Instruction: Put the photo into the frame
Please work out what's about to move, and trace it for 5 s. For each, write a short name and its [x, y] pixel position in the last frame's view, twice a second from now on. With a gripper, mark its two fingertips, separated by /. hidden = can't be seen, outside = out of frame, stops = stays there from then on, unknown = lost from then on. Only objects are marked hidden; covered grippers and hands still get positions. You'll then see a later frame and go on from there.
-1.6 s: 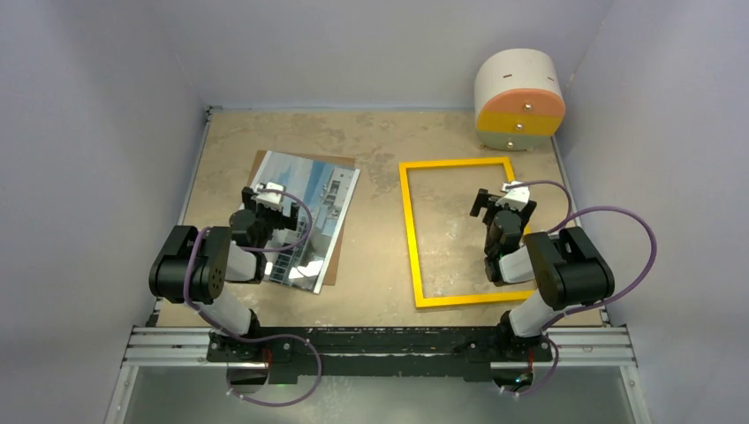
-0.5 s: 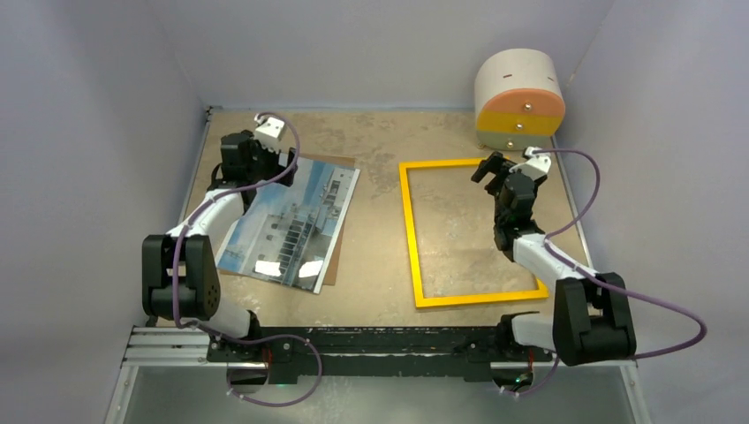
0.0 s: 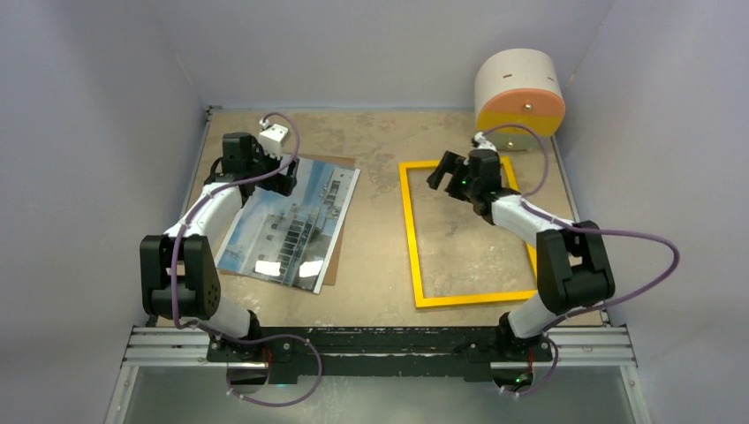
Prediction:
yellow wooden picture frame: [468, 231] [464, 231] [460, 231] [445, 225] [400, 207] [366, 194] [357, 190] [359, 188] [372, 185] [383, 184] [396, 183]
robot's left gripper: [265, 169]/[296, 182] [267, 171]/[296, 183] [271, 179]/[299, 191] [276, 178]/[303, 190] [280, 174]/[306, 185] [279, 167]/[306, 177] [282, 155]/[309, 166] [310, 142]/[334, 158] [336, 133]/[360, 154] [356, 132]/[380, 153] [356, 134]/[381, 153]
robot's right gripper: [429, 180]/[455, 189] [405, 213]/[429, 212] [406, 221]/[415, 221] [383, 219]/[389, 219] [346, 184]/[351, 185] [315, 152]/[320, 155] [330, 135]/[333, 140] [335, 132]/[337, 137] [359, 129]/[362, 142] [373, 124]/[380, 138] [389, 127]/[399, 135]

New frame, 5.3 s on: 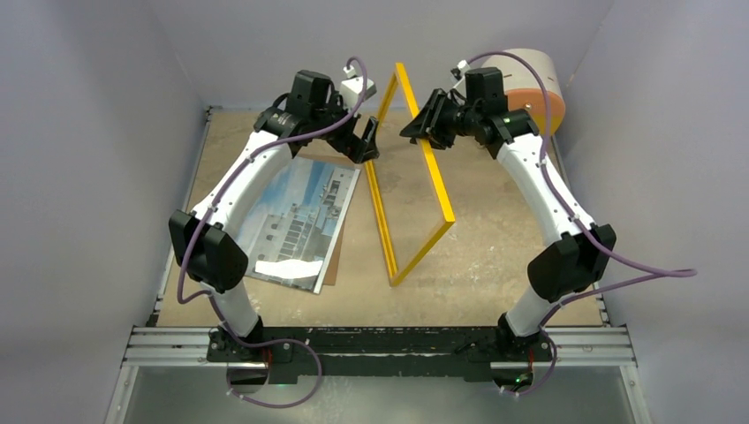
yellow wooden picture frame: [406, 183] [408, 189] [402, 197] [395, 208] [393, 215] [393, 219] [392, 223] [393, 225] [401, 220] [411, 222] [415, 223]
photo of building and sky: [290, 220] [290, 220] [288, 220] [281, 220] [277, 220] stops
brown backing board: [293, 217] [293, 217] [290, 217] [283, 217] [278, 218] stops
clear plastic sheet: [290, 220] [290, 220] [288, 220] [281, 220] [277, 220] stops
robot's left gripper: [354, 134]/[379, 154] [332, 171]/[356, 193] [325, 179]/[348, 202] [301, 180]/[326, 200] [288, 191]/[312, 210] [287, 193]/[310, 213] [290, 190]/[313, 210] [292, 192]/[315, 213] [319, 196]/[338, 220] [325, 201]/[343, 226] [320, 185]/[340, 210]
robot's right gripper: [402, 133]/[410, 139] [428, 142]/[435, 145] [436, 177]/[443, 179] [437, 198]/[444, 200] [450, 212]/[456, 213] [448, 224]/[455, 224] [448, 224]/[455, 223] [449, 223]/[457, 223] [458, 219]/[468, 219] [448, 207]/[474, 209] [427, 177]/[458, 185]

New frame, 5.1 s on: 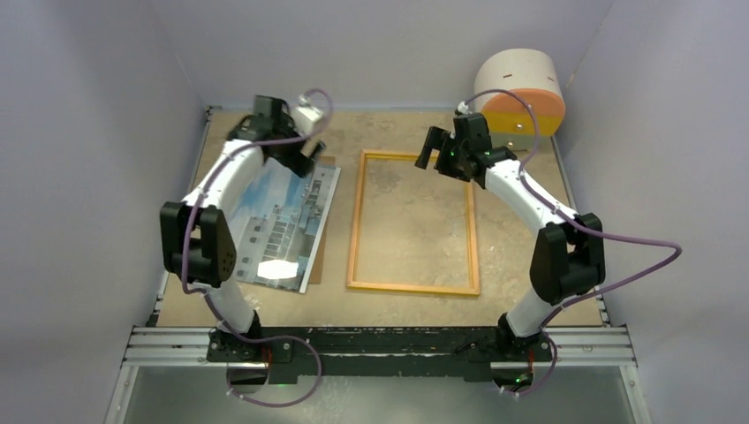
clear plastic sheet: [274, 221] [274, 221] [274, 221] [274, 221] [274, 221] [274, 221] [272, 218] [270, 216] [271, 217] [333, 215] [377, 214]
robot's left gripper: [288, 150]/[313, 171] [192, 162]/[220, 168] [188, 178]/[214, 183] [197, 187]/[222, 194] [199, 185]/[223, 193] [199, 182]/[224, 192] [200, 182]/[224, 192] [200, 182]/[224, 192] [198, 184]/[223, 194] [196, 174]/[223, 187] [271, 167]/[291, 188]
robot's right gripper: [416, 164]/[445, 172] [324, 171]/[352, 172] [324, 169]/[350, 172] [322, 162]/[346, 166] [319, 159]/[340, 165] [316, 158]/[333, 165] [315, 150]/[330, 157] [306, 149]/[318, 156] [314, 163]/[314, 163] [407, 149]/[407, 149] [428, 178]/[443, 183]

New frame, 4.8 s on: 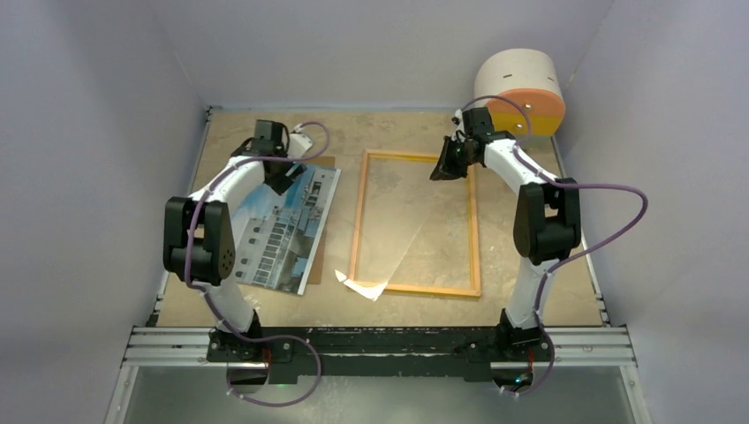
clear plastic sheet: [377, 213] [377, 216] [377, 218] [377, 219] [377, 219] [373, 218] [380, 211] [398, 212] [411, 214] stops
robot's left gripper: [258, 167]/[279, 186] [275, 174]/[293, 195] [276, 178]/[294, 198] [278, 182]/[296, 202] [282, 183]/[300, 203] [283, 182]/[300, 203] [282, 176]/[300, 198] [290, 174]/[308, 196] [333, 174]/[350, 195] [343, 182]/[360, 201] [347, 193]/[364, 211]
robot's right gripper: [432, 177]/[433, 178] [431, 181]/[459, 191] [407, 233]/[432, 246] [399, 233]/[414, 250] [394, 228]/[401, 244] [396, 233]/[397, 236] [417, 203]/[417, 203] [431, 209]/[431, 209] [454, 207]/[454, 207] [455, 217]/[455, 217] [455, 222]/[455, 222]

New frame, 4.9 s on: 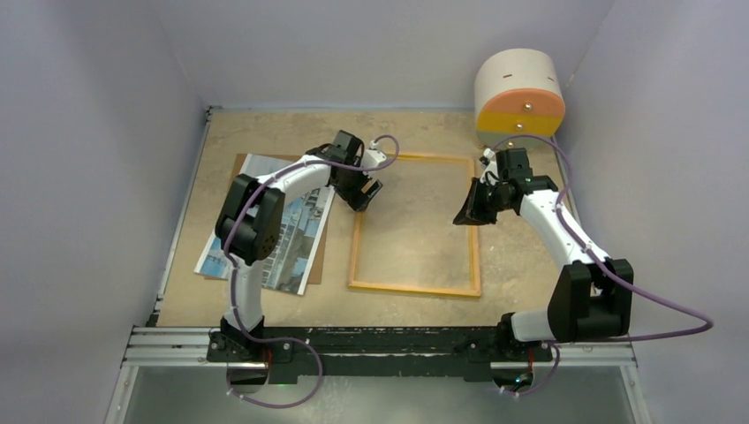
yellow wooden picture frame: [415, 223] [388, 222] [368, 221] stops
photo of building and sky: [272, 223] [260, 223] [250, 224] stops
brown backing board: [275, 218] [264, 218] [254, 218] stops
clear plastic sheet: [414, 219] [389, 221] [368, 221] [358, 207] [348, 181] [348, 195] [355, 214] [360, 217] stops
robot's left gripper: [347, 191]/[364, 209] [333, 193]/[350, 212] [296, 195]/[316, 213] [277, 157]/[301, 173] [228, 166]/[256, 174] [231, 177]/[259, 184] [255, 198]/[280, 208] [260, 196]/[284, 207] stops
robot's right gripper: [455, 222]/[455, 222] [440, 228]/[440, 228] [407, 229]/[407, 229] [400, 205]/[400, 205] [381, 179]/[381, 179] [376, 180]/[376, 180] [394, 212]/[394, 212] [401, 216]/[401, 216] stops

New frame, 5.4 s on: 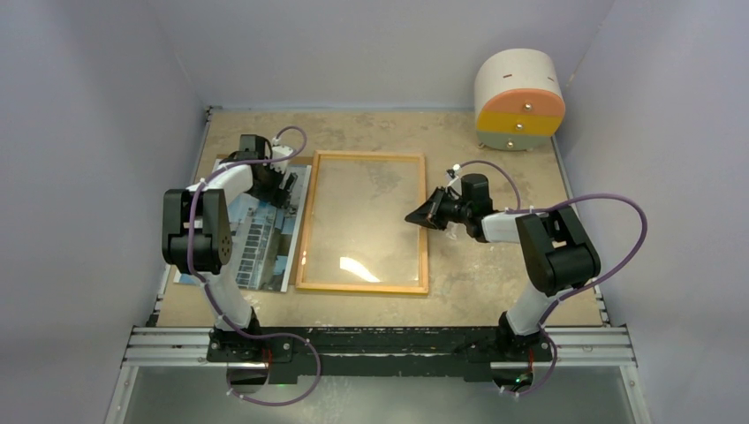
robot's left gripper: [261, 195]/[285, 205] [267, 193]/[290, 205] [270, 193]/[293, 205] [272, 192]/[295, 204] [272, 192]/[295, 204] [272, 191]/[295, 204] [273, 191]/[295, 204] [272, 191]/[295, 204] [272, 191]/[295, 204] [276, 191]/[299, 204] [294, 187]/[315, 203]
robot's right gripper: [406, 218]/[406, 218] [406, 221]/[406, 221] [404, 216]/[404, 216] [402, 209]/[402, 209] [400, 210]/[400, 210] [395, 211]/[399, 214] [392, 218]/[411, 223] [394, 216]/[420, 218] [399, 212]/[427, 213] [392, 217]/[417, 219] [399, 208]/[424, 212]

